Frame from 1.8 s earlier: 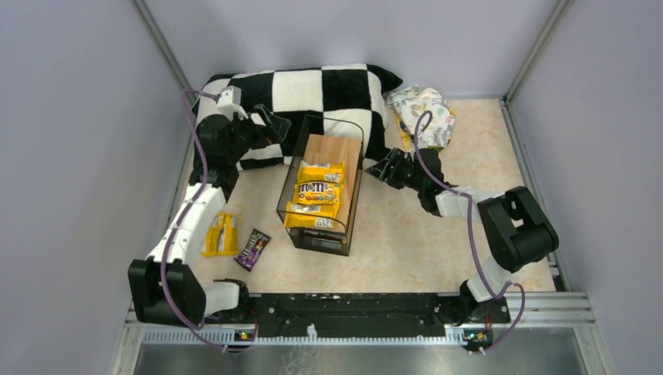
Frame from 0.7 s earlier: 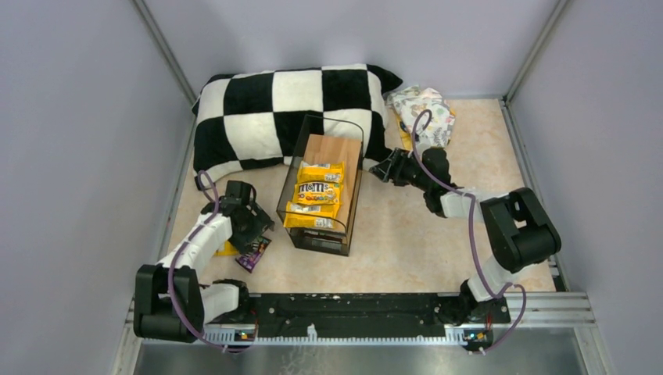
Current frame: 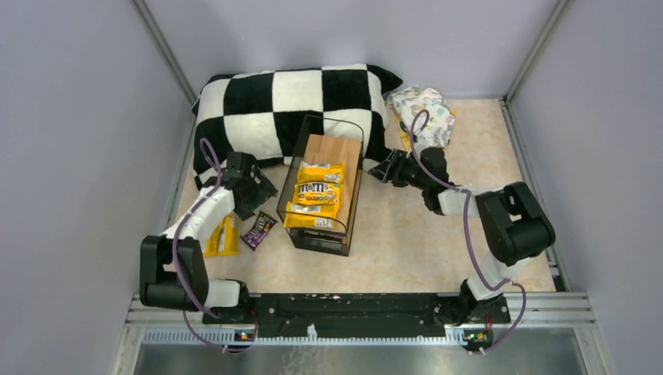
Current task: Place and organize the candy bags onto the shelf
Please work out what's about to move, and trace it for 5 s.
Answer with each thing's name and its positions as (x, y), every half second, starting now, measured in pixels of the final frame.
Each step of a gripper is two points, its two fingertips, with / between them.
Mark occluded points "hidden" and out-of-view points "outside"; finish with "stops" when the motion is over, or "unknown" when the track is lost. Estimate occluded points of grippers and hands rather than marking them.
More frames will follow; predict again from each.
purple candy bag: (259, 230) (259, 230) (259, 230) (255, 226) (237, 127) (334, 95) (376, 134) (372, 150) (376, 157) (380, 160) (384, 159)
robot's left gripper: (254, 213)/(274, 196) (242, 243)/(254, 226) (249, 250)/(254, 242) (250, 242)/(250, 242) (235, 146)/(235, 146) (319, 100)/(319, 100) (367, 142)/(367, 142) (362, 162)/(362, 162) (365, 165)/(365, 165) (371, 167)/(371, 167) (366, 165)/(366, 165)
robot's right gripper: (370, 170)/(380, 172) (369, 171)/(380, 173) (369, 171)/(380, 173) (369, 171)/(379, 173) (369, 171)/(379, 173) (384, 151)/(394, 149) (396, 162)/(394, 155) (395, 164)/(388, 161) (397, 164)/(385, 163) (394, 160)/(382, 163) (400, 162)/(391, 164)

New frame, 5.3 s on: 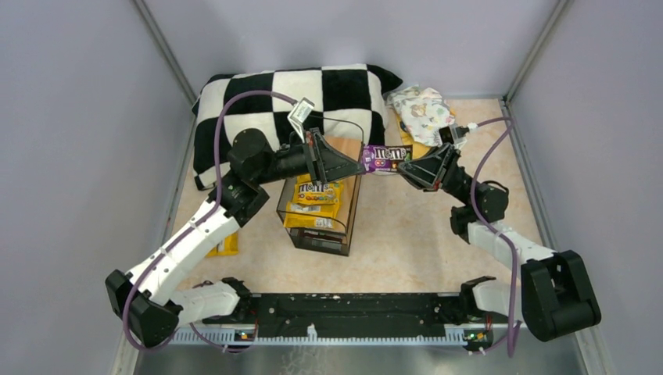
purple candy bag: (386, 159) (409, 151) (381, 172) hidden hidden hidden hidden hidden hidden hidden hidden
robot's left gripper: (363, 166)/(363, 166) (324, 139)/(347, 145) (254, 121)/(286, 116) (244, 128)/(275, 123) (242, 129)/(273, 124) (244, 130)/(275, 126) (244, 131)/(274, 126) (246, 131)/(276, 127) (247, 131)/(277, 127) (239, 141)/(269, 134) (212, 208)/(236, 188)
robot's right gripper: (398, 162)/(395, 163) (420, 157)/(418, 158) (387, 178)/(387, 180) (357, 177)/(357, 179) (343, 164)/(344, 166) (342, 171)/(342, 173) (341, 170)/(345, 174) (348, 170)/(349, 172) (341, 169)/(343, 171) (358, 167)/(364, 171) (368, 165)/(373, 169)

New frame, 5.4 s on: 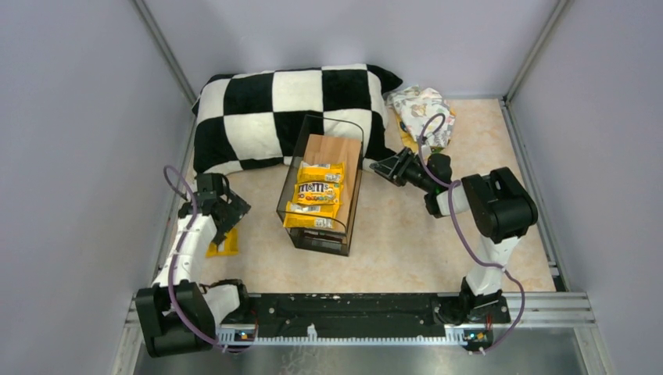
yellow candy bag: (229, 235) (229, 235) (236, 229) (241, 226) (241, 225) (241, 221) (236, 192) (236, 127) (254, 125) (259, 126) (262, 127)
robot's left gripper: (226, 236)/(245, 213) (224, 243)/(241, 220) (238, 235)/(255, 212) (228, 226)/(247, 204) (234, 229)/(251, 215) (238, 226)/(248, 218) (235, 199)/(241, 192) (234, 127)/(237, 119) (253, 123)/(251, 116) (267, 133)/(263, 125) (268, 133)/(265, 126)
robot's right gripper: (371, 164)/(375, 169) (371, 164)/(375, 168) (371, 166)/(373, 170) (370, 167)/(373, 171) (370, 167)/(373, 171) (370, 168)/(374, 173) (372, 165)/(378, 170) (358, 151)/(371, 150) (289, 156)/(305, 142) (271, 157)/(282, 147) (269, 161)/(282, 151)

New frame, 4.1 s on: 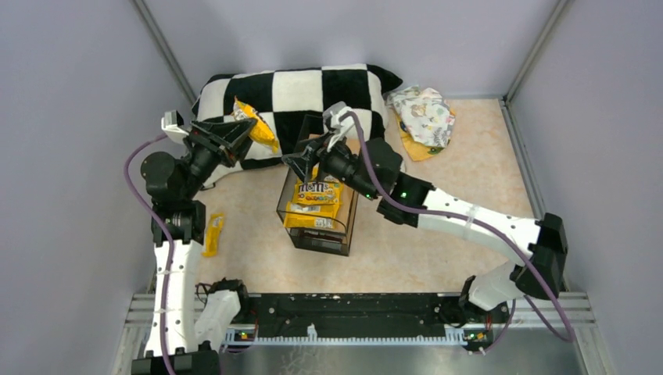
yellow candy bag: (257, 125) (260, 126) (262, 127) (265, 126) (289, 113) (345, 97) (351, 126) (338, 148) (329, 153) stops
robot's left gripper: (258, 125)/(255, 118) (267, 132)/(263, 125) (268, 133)/(265, 126) (269, 132)/(266, 125) (269, 136)/(263, 116) (218, 125)/(239, 110) (237, 138)/(260, 127) (231, 139)/(256, 130) stops
robot's right gripper: (283, 156)/(297, 144) (271, 156)/(282, 147) (273, 158)/(284, 149) (270, 146)/(279, 141) (278, 137)/(279, 137) (373, 87)/(373, 87) (368, 125)/(368, 125) (346, 147)/(346, 147) (339, 150)/(339, 150) stops

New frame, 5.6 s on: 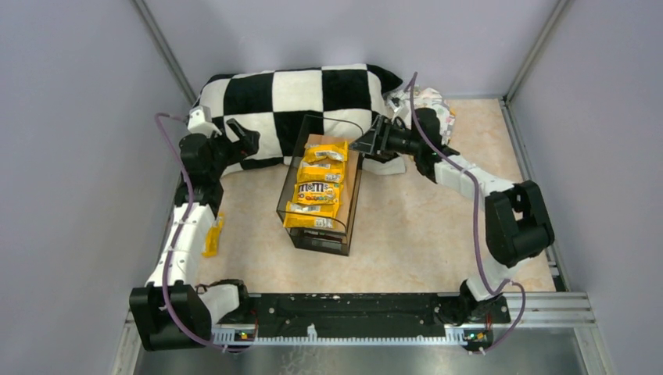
yellow candy bag: (212, 235) (212, 235) (212, 235) (219, 234) (229, 233) (236, 232) (239, 232) (240, 219) (238, 170) (263, 138) (296, 139)
robot's left gripper: (233, 143)/(258, 133) (199, 199)/(223, 179) (192, 233)/(204, 207) (217, 241)/(224, 214) (236, 240)/(249, 215) (224, 245)/(234, 220) (227, 237)/(231, 221) (231, 226)/(233, 215) (223, 168)/(224, 161) (249, 126)/(248, 118) (296, 137)/(295, 129)
robot's right gripper: (349, 146)/(358, 148) (373, 142)/(386, 141) (382, 146)/(394, 146) (381, 145)/(392, 145) (379, 145)/(390, 145) (378, 146)/(389, 146) (376, 147)/(391, 148) (377, 147)/(394, 148) (379, 142)/(397, 143) (338, 156)/(352, 140) (310, 160)/(321, 144)

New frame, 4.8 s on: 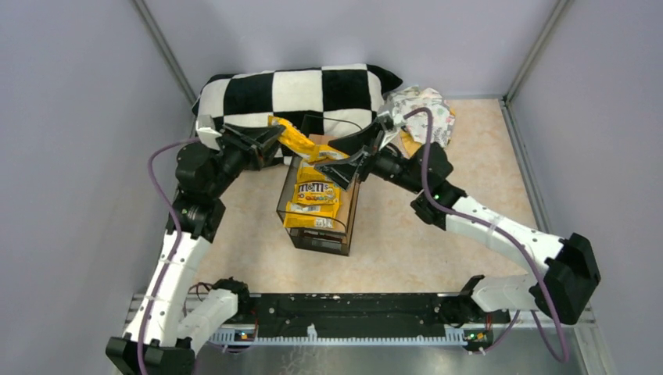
yellow candy bag: (293, 139) (301, 140) (308, 141) (316, 137) (325, 133) (330, 144) (335, 135) (337, 134) (331, 135) stops
robot's left gripper: (283, 133)/(282, 125) (298, 137)/(297, 130) (299, 136)/(298, 129) (301, 136)/(299, 129) (271, 141)/(281, 120) (230, 136)/(259, 125) stops
robot's right gripper: (315, 164)/(328, 142) (315, 152)/(323, 142) (321, 148)/(326, 142) (319, 148)/(322, 145) (343, 135)/(343, 135) (343, 140)/(343, 140) (347, 130)/(347, 130) (347, 129)/(347, 129) (341, 130)/(341, 130) (335, 129)/(337, 129) (334, 127)/(342, 127)

